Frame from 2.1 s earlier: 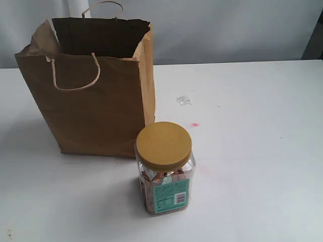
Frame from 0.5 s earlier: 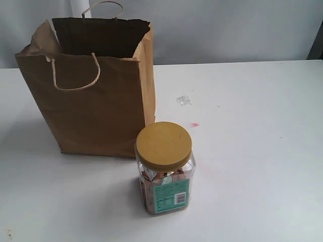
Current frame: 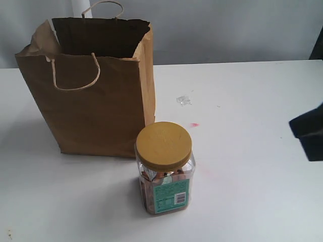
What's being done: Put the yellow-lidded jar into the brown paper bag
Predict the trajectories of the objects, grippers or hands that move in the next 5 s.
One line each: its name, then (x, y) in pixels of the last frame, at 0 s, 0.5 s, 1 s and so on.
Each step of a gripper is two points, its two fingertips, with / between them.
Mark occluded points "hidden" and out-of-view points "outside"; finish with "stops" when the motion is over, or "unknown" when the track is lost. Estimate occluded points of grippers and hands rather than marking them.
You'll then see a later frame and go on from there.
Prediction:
yellow-lidded jar: (165, 169) (165, 169) (165, 169) (165, 169) (165, 169) (165, 169) (165, 169) (167, 170) (169, 172) (169, 173) (175, 166)
robot's right gripper: (300, 126)/(300, 126) (195, 111)/(195, 111) (156, 129)/(156, 129) (143, 131)/(186, 111) (129, 127)/(187, 101) (132, 122)/(185, 96) (130, 133)/(182, 111) (135, 149)/(186, 126) (137, 159)/(188, 135) (140, 163)/(187, 142) (144, 166)/(191, 143)

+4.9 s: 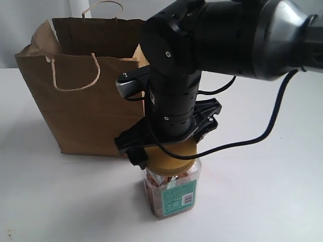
yellow-lidded jar: (171, 174) (188, 133) (213, 51) (159, 5) (103, 1) hidden hidden hidden hidden hidden hidden
brown paper bag: (93, 88) (93, 88) (93, 88) (93, 88) (93, 88) (92, 89) (89, 96) (91, 107) stops
robot's right gripper: (142, 165)/(189, 143) (156, 119)/(211, 96) (221, 8)/outside outside outside (61, 26)/(113, 12) (70, 72)/(114, 56) (76, 91)/(116, 75) (81, 95)/(120, 79) (81, 96)/(121, 79) (80, 97)/(123, 78)

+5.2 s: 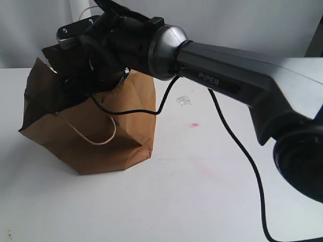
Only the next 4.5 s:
brown paper bag: (91, 108) (91, 104) (91, 99) (91, 96) stops
robot's right gripper: (80, 96)/(123, 77) (65, 41)/(119, 26) (83, 5)/(109, 2) outside outside (304, 142)/(304, 142) (300, 147)/(300, 147) outside outside outside

